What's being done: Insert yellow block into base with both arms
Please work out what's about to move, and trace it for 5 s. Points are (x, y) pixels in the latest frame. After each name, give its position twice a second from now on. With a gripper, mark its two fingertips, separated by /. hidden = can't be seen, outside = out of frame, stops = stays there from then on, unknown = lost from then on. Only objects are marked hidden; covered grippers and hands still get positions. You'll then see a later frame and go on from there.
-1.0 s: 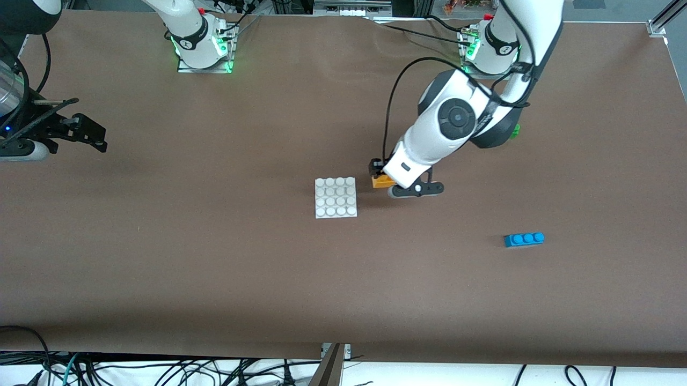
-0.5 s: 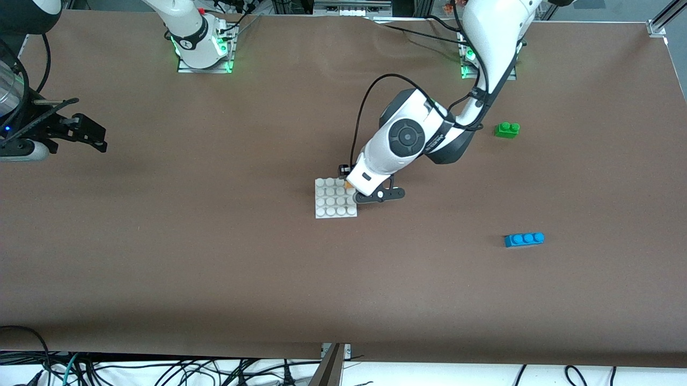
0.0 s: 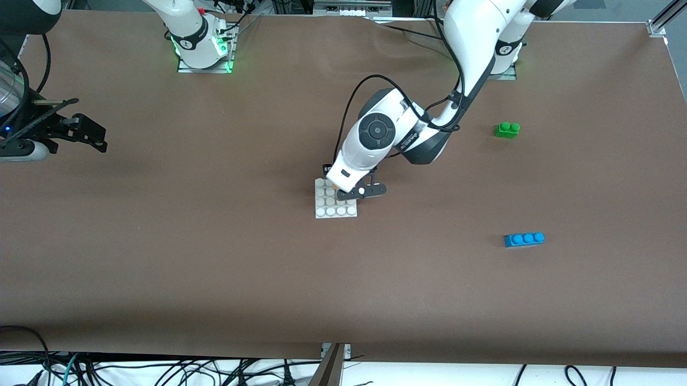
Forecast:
robot's left gripper: (332, 177)/(353, 174) (323, 178)/(344, 177) (324, 180)/(345, 179) (324, 181)/(344, 180) (323, 183)/(344, 182) (324, 184)/(345, 184) (324, 185)/(344, 184) (321, 188)/(350, 186) (339, 176)/(371, 172) (402, 161)/(437, 151) (498, 120)/(540, 109)

